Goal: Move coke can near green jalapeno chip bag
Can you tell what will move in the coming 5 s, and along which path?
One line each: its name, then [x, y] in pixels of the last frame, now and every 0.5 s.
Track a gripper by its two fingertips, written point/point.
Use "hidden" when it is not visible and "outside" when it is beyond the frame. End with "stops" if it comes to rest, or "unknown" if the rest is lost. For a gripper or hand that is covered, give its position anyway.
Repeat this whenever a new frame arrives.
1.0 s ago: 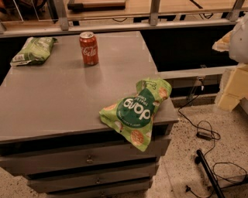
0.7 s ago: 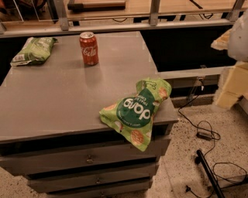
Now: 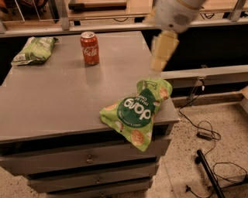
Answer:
red Coca-Cola can: [89, 49] [89, 49] [89, 49] [89, 49] [89, 49] [89, 49] [89, 49] [89, 48] [90, 48] [84, 42] [77, 36]
robot gripper with yellow fingers: [155, 73]/[153, 66] [120, 55]/[117, 48] [115, 53]/[114, 46] [105, 50]/[106, 43] [90, 42]/[93, 36] [79, 39]/[83, 32] [75, 44]/[79, 37] [77, 43]/[80, 37] [79, 40]/[81, 36] [73, 34]/[74, 30] [66, 28]/[68, 24]

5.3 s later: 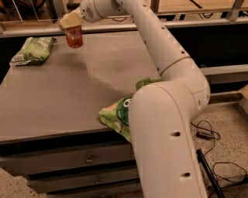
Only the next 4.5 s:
red Coca-Cola can: [73, 32] [62, 31] [53, 34] [52, 36] [54, 37] [57, 39] [58, 41] stops
green Dang rice chip bag: [137, 111] [133, 112] [126, 112] [124, 112] stops
robot gripper with yellow fingers: [62, 24]/[64, 20] [49, 23]/[51, 19] [40, 25]/[42, 21] [38, 27]/[40, 23] [41, 29]/[43, 25] [44, 33]/[46, 29] [40, 42]/[45, 34] [40, 41]/[46, 33] [46, 36]/[52, 29] [62, 32]/[65, 24]

